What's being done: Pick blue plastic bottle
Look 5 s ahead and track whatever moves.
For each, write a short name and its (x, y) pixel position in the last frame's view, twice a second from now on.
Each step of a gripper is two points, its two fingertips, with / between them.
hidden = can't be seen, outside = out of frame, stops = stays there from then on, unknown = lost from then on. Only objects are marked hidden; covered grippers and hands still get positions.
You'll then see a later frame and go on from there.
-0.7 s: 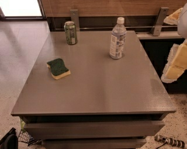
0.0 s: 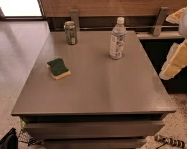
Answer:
robot gripper: (161, 76)/(167, 19) (158, 67)/(173, 20) (150, 53)/(171, 15) (139, 41)/(163, 12) (129, 40)/(150, 19) (119, 43)/(139, 24) (111, 46)/(131, 29) (107, 46)/(124, 32) (108, 43)/(119, 34) (109, 41)/(116, 35) (108, 41)/(115, 35)

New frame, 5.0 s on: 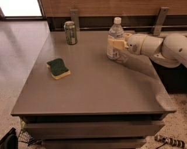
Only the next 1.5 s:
clear blue plastic bottle: (115, 40) (113, 32) (111, 23) (109, 15)
robot gripper: (108, 41)/(115, 35) (106, 34)/(113, 27) (104, 24)/(111, 16) (103, 17)/(110, 8)

